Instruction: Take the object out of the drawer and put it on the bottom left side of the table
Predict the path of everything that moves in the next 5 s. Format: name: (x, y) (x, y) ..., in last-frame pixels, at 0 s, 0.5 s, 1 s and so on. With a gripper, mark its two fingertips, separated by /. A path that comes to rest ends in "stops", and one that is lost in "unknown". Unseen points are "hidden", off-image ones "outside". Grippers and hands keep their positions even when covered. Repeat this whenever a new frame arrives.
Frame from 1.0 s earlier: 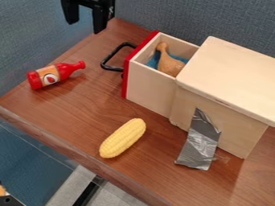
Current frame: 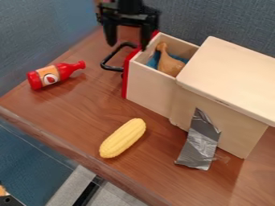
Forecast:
toy chicken drumstick: (170, 63) (170, 63) (170, 63) (170, 63) (170, 63) (170, 63) (169, 63) (163, 64) (156, 65) (163, 47) (159, 24)
wooden drawer with red front: (160, 76) (160, 76) (160, 76) (160, 76) (160, 76) (160, 76) (159, 76) (154, 74) (147, 71) stops
black robot gripper: (112, 46)/(144, 50) (138, 43)/(172, 48) (145, 51)/(176, 51) (149, 52)/(179, 48) (152, 49)/(183, 45) (152, 57)/(182, 52) (150, 62)/(178, 57) (145, 66)/(169, 60) (138, 65)/(156, 60) (144, 47)/(157, 42) (139, 23)/(153, 18)

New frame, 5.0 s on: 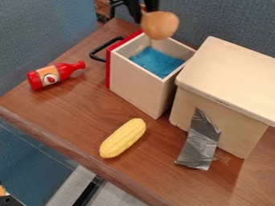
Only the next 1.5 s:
toy chicken drumstick: (159, 24) (112, 45) (84, 74) (72, 95)
black robot gripper: (139, 23)/(153, 18) (98, 41)/(113, 38) (72, 69)/(87, 66) (62, 90)/(76, 88)

